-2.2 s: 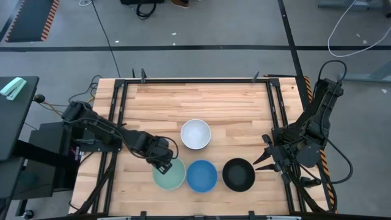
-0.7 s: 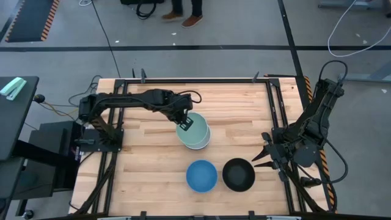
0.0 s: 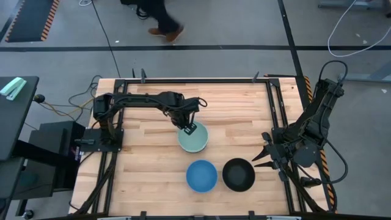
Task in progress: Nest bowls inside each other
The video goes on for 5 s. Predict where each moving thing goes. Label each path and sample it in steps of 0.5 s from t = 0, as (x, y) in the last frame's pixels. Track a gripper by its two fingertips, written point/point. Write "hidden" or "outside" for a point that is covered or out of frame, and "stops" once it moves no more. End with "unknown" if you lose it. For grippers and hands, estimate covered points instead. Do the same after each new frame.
robot's left gripper: (183, 127)/(184, 128) (183, 127)/(184, 128) (183, 128)/(184, 129) (182, 122)/(184, 123) (180, 137)/(180, 139) (177, 151)/(177, 153) (173, 162)/(173, 163) (170, 168)/(170, 169) (171, 166)/(171, 167) stops
robot's right gripper: (255, 166)/(253, 161) (255, 166)/(253, 161) (255, 166)/(253, 161) (253, 164)/(252, 159) (243, 158)/(242, 154) (228, 162)/(228, 158) (220, 165)/(220, 161) (212, 163)/(213, 159) (208, 160)/(209, 156) (210, 163)/(211, 159) (211, 166)/(211, 162)

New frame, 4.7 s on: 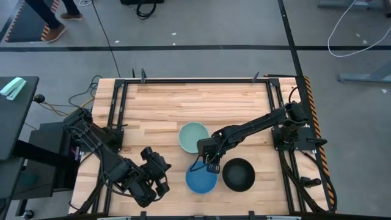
blue bowl: (201, 177) (201, 177) (202, 177) (202, 178) (205, 178) (210, 178) (215, 179) (224, 180) (233, 179) (242, 178) (247, 176)
robot's right gripper: (210, 163)/(210, 159) (210, 167)/(211, 163) (210, 165)/(210, 161) (211, 169)/(211, 165) (211, 171)/(211, 167) (209, 169)/(209, 169) (203, 167)/(203, 167) (225, 163)/(225, 163) (233, 162)/(233, 162) (245, 159)/(245, 159) (250, 161)/(250, 161)

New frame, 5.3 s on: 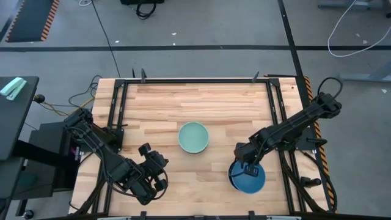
robot's left gripper: (168, 160)/(168, 161) (169, 158)/(169, 159) (170, 155)/(171, 155) (173, 147)/(174, 149) (173, 147)/(174, 148) stops

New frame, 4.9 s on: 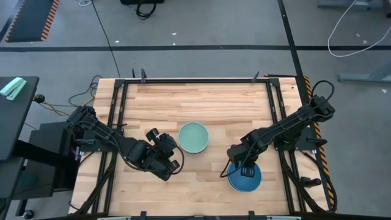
blue bowl: (244, 175) (242, 177) (242, 176) (242, 176) (242, 176) (242, 176) (242, 176) (242, 177) (243, 178) (238, 171) (231, 160)
black bowl: (244, 175) (241, 177) (241, 176) (241, 176) (241, 176) (241, 176) (241, 176) (242, 177) (242, 178) (237, 171) (230, 160)
robot's left gripper: (174, 144)/(175, 145) (174, 144)/(175, 145) (174, 144)/(175, 145) (174, 145)/(174, 146) (174, 145)/(174, 146) (173, 145)/(174, 147) (173, 146)/(174, 147) (173, 146)/(174, 147) (173, 146)/(174, 147) (173, 146)/(173, 147) (166, 139)/(167, 140)
robot's right gripper: (247, 166)/(247, 162) (242, 164)/(243, 159) (244, 159)/(245, 155) (244, 159)/(245, 154) (245, 159)/(245, 154) (243, 161)/(244, 156) (243, 165)/(243, 160) (243, 167)/(243, 163) (242, 166)/(242, 164) (239, 163)/(238, 161) (229, 149)/(229, 147)

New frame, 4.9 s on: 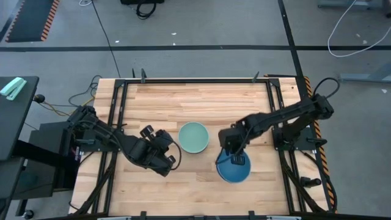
mint green bowl: (194, 137) (194, 137) (194, 137) (194, 137) (194, 137) (194, 137) (195, 138) (203, 141) (206, 142) stops
white bowl: (194, 138) (194, 138) (194, 138) (194, 138) (194, 138) (194, 138) (195, 139) (203, 141) (206, 142) stops
blue bowl: (234, 166) (220, 135) (218, 125) (226, 133) (238, 154) (242, 162) (241, 162) (240, 161) (238, 157) (231, 147) (226, 144)
black bowl: (233, 166) (218, 136) (216, 126) (224, 134) (235, 154) (239, 162) (238, 162) (237, 161) (234, 157) (228, 148) (223, 145)
robot's left gripper: (167, 141)/(168, 141) (162, 131)/(162, 131) (156, 129)/(156, 129) (163, 121)/(163, 122) (160, 125)/(160, 125) (161, 130)/(161, 130) (166, 132)/(166, 132) (176, 134)/(176, 134) (177, 130)/(177, 131) (170, 120)/(171, 121) (166, 120)/(167, 121)
robot's right gripper: (232, 154)/(232, 152) (219, 127)/(220, 125) (217, 115)/(217, 113) (223, 122)/(223, 120) (232, 139)/(232, 137) (235, 146)/(235, 144) (234, 146)/(234, 143) (234, 146)/(233, 143) (232, 142)/(232, 139) (226, 133)/(226, 130) (221, 121)/(221, 119)

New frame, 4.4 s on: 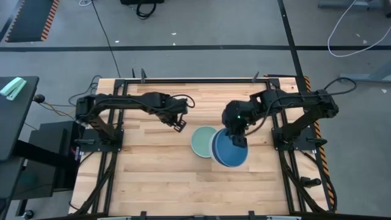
mint green bowl: (206, 142) (208, 142) (210, 142) (212, 142) (214, 143) (214, 144) (213, 145) (214, 142) stops
white bowl: (206, 142) (208, 143) (210, 143) (211, 144) (213, 145) (213, 146) (213, 147) (213, 144) stops
blue bowl: (232, 147) (227, 145) (222, 142) (216, 139) stops
black bowl: (229, 149) (224, 146) (219, 143) (214, 141) stops
robot's left gripper: (172, 121)/(173, 122) (166, 120)/(167, 120) (164, 120)/(164, 121) (164, 119)/(164, 119) (164, 118)/(165, 119) (165, 118)/(165, 118) (165, 118)/(166, 118) (165, 118)/(166, 119) (165, 118)/(166, 118) (165, 116)/(166, 116) (171, 118)/(171, 118)
robot's right gripper: (227, 135)/(227, 133) (222, 121)/(222, 119) (215, 128)/(215, 126) (215, 131)/(215, 129) (217, 131)/(217, 129) (217, 135)/(217, 133) (216, 134)/(216, 132) (216, 135)/(217, 130) (218, 132)/(219, 126) (222, 127)/(223, 121) (231, 121)/(231, 115)

